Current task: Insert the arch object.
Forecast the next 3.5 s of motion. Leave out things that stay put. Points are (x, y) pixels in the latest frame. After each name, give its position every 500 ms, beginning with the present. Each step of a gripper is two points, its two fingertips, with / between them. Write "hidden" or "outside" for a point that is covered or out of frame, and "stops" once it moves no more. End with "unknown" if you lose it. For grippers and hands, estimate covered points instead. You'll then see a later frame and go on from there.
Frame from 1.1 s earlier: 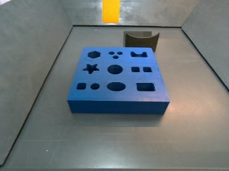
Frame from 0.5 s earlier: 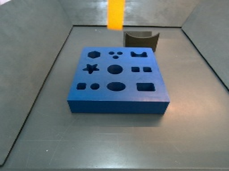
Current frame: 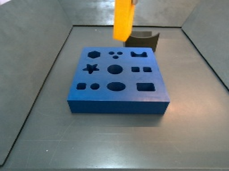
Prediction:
orange arch block: (124, 18) (132, 23) (140, 27) (141, 34) (143, 38) (143, 41) (141, 43) (140, 46)
gripper: (137, 3)/(120, 0) (144, 11)/(129, 7) (148, 21)/(137, 17) (146, 29)/(139, 24) (145, 37)/(143, 32) (145, 36)/(143, 31) (141, 38)/(140, 33) (140, 44)/(139, 38)

